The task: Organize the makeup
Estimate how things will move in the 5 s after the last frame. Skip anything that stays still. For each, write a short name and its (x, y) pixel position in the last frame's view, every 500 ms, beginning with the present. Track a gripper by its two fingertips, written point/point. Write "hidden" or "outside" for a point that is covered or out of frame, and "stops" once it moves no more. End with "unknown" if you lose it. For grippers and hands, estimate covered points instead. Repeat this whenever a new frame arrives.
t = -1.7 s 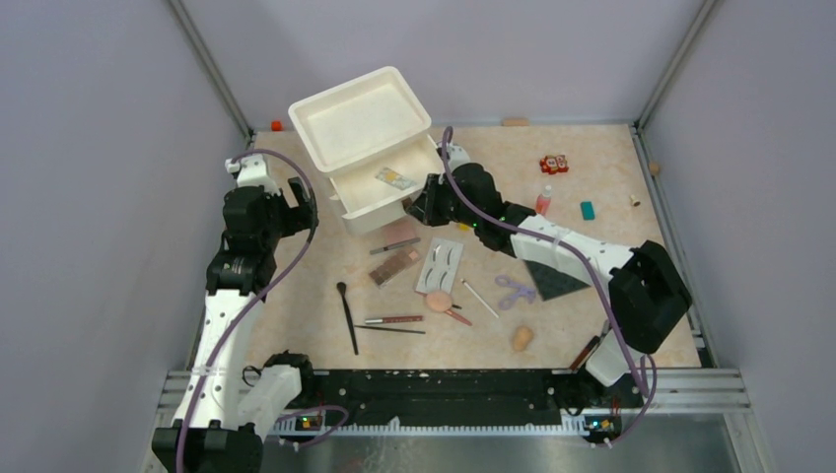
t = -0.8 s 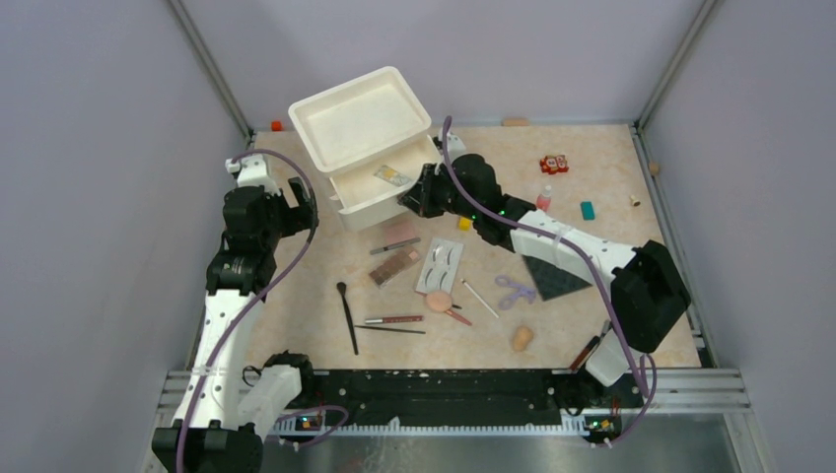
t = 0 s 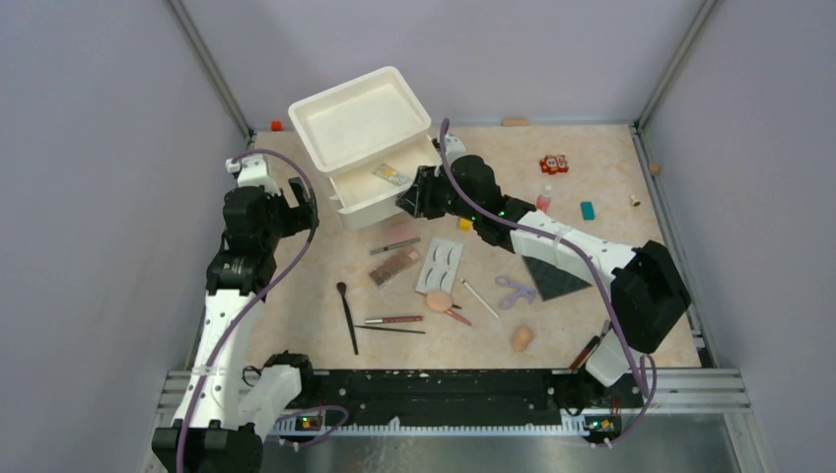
pink bottle with white cap: (543, 200) hidden hidden hidden hidden (406, 155) (373, 175) (371, 178) (372, 179) hidden hidden
robot's right gripper: (397, 201)/(408, 199) (484, 197)/(517, 202) (529, 201)/(563, 212) (539, 198)/(550, 201) (500, 149)/(511, 150) (404, 157)/(411, 156) (371, 160)/(385, 162) (381, 155)/(401, 155) (385, 144)/(402, 139) (329, 177)/(332, 175) (374, 170)/(378, 169)

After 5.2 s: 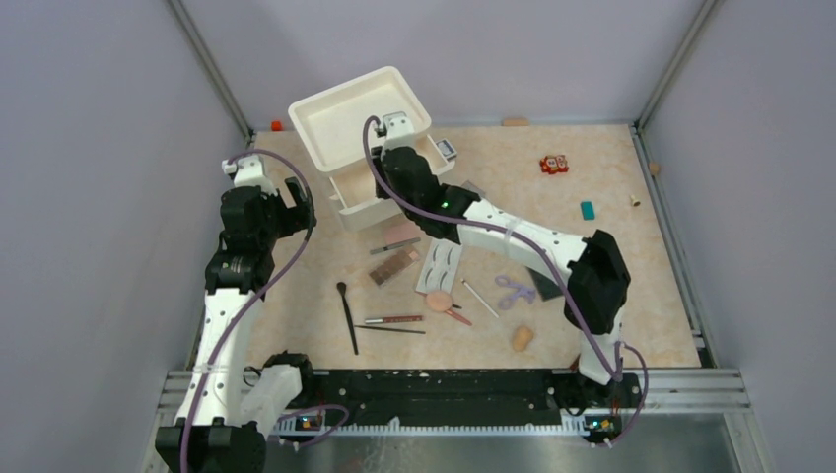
white drawer with brown tab: (387, 180) (387, 180) (387, 180) (382, 172) (376, 162) (367, 145) (364, 140) stops
pink bottle with white cap: hidden (391, 187) (391, 187) (386, 180) (380, 171) (371, 161) hidden hidden hidden hidden hidden
robot's right gripper: (374, 169)/(379, 167) (400, 200)/(420, 194) (402, 207)/(422, 201) (398, 201)/(403, 200) (390, 183)/(393, 182) (378, 157)/(383, 156) (387, 177)/(396, 174) (391, 176)/(409, 171) (383, 190)/(400, 184) (381, 184)/(387, 182) (402, 214)/(403, 213)

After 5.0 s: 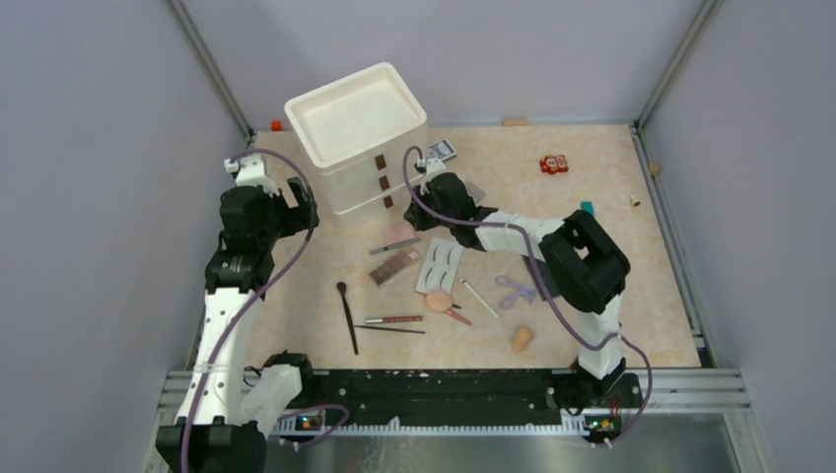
robot's right gripper: (404, 215)/(404, 215) (384, 194)/(398, 189) (375, 190)/(391, 186) (374, 186)/(390, 182) (380, 190)/(390, 188) (377, 191)/(390, 188) (377, 188)/(391, 184) (385, 184)/(386, 184) (397, 193)/(397, 193) (378, 180)/(396, 176) (374, 186)/(391, 182)

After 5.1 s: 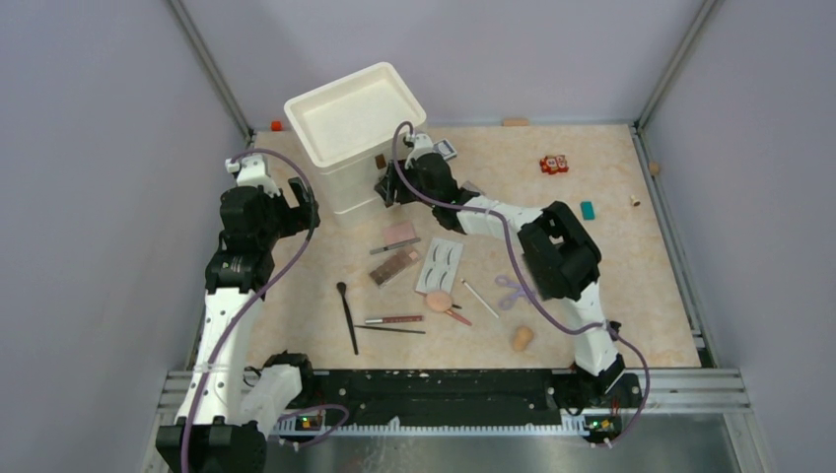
white drawer with brown tab: (367, 159) (367, 159) (368, 161) (376, 177) (385, 191) (387, 195) (387, 195) (384, 184) stops
robot's left gripper: (277, 212)/(315, 203) (277, 212)/(315, 203) (277, 212)/(315, 203) (278, 212)/(315, 203) (278, 212)/(316, 203) (280, 212)/(317, 203) (280, 212)/(317, 203) (280, 212)/(317, 203) (280, 212)/(318, 203) (282, 215)/(319, 206) (284, 227)/(321, 218)
robot's right gripper: (376, 187)/(391, 184) (383, 186)/(384, 186) (389, 191)/(390, 191) (399, 204)/(400, 204) (409, 220)/(409, 220) (416, 224)/(427, 221) (383, 162)/(399, 157) (369, 152)/(384, 148) (397, 159)/(416, 153) (453, 192)/(485, 187) (416, 254)/(443, 241)

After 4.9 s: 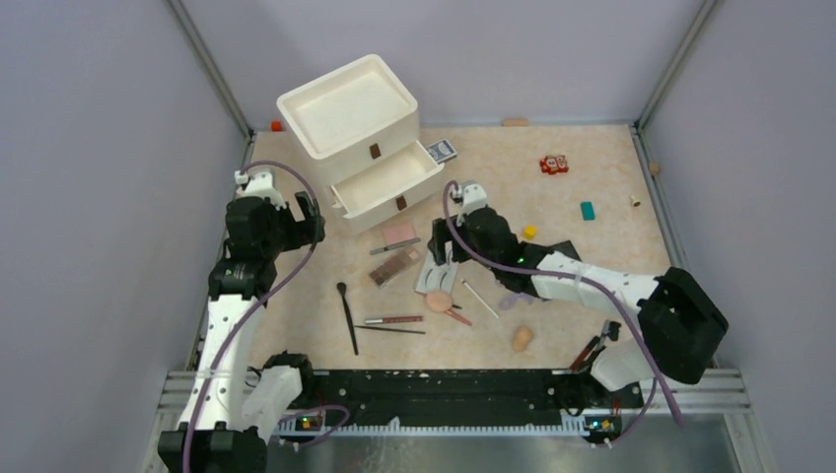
flat pink compact: (400, 233) (400, 233) (400, 233) (400, 233) hidden hidden hidden (422, 166) hidden (392, 187) (392, 187)
gray makeup pen: (395, 246) (395, 246) (395, 246) (395, 246) (396, 250) (401, 258) (408, 267) stops
eyebrow stencil card: (439, 265) (439, 265) (439, 265) (439, 265) (440, 266) (444, 269) (455, 273) stops
robot's right gripper: (431, 242)/(459, 232) (401, 251)/(430, 237) (385, 231)/(416, 220) (380, 232)/(411, 221) (380, 238)/(410, 226) (395, 246)/(420, 235) (429, 241)/(456, 232) (399, 164)/(429, 151) (380, 183)/(404, 167) (382, 184)/(411, 164) (415, 251)/(431, 218)

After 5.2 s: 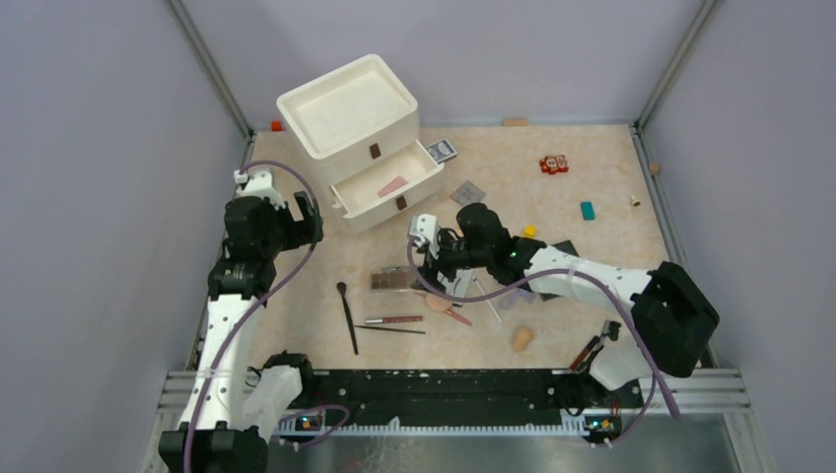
red lip gloss with silver cap: (393, 319) (393, 319) (393, 319) (388, 307) (386, 263) hidden hidden hidden (371, 167) stops
robot's right gripper: (411, 284)/(416, 252) (403, 324)/(402, 309) (404, 322)/(404, 310) (401, 308)/(401, 306) (398, 267)/(398, 264) (389, 187)/(388, 184) (393, 184)/(391, 179) (396, 190)/(395, 174) (414, 241)/(414, 221) (421, 299)/(418, 268) (412, 296)/(412, 265)

